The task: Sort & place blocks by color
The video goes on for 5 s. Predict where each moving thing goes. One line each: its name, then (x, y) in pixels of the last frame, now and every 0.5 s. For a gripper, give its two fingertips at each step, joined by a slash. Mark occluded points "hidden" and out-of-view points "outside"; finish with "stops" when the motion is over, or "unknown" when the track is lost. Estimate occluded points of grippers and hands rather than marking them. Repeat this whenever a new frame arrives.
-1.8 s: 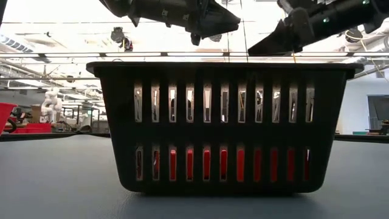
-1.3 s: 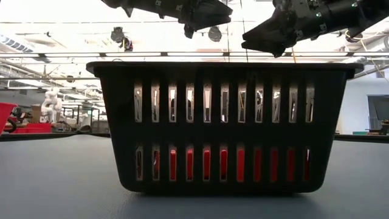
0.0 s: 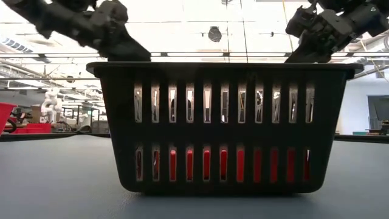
robot's left gripper: (153, 61)/(153, 56) (121, 74)/(118, 69) (113, 70)/(110, 65) (108, 54)/(105, 48) (95, 52)/(91, 46) (95, 52)/(90, 47) (98, 56)/(95, 51) (99, 56)/(96, 50) (99, 54)/(96, 49) (99, 57)/(96, 53) (99, 57)/(96, 53)
robot's right gripper: (280, 68)/(276, 75) (295, 81)/(290, 90) (298, 79)/(293, 88) (304, 69)/(296, 80) (307, 68)/(299, 79) (307, 68)/(299, 78) (313, 59)/(305, 67) (309, 70)/(304, 74) (306, 68)/(304, 70) stops

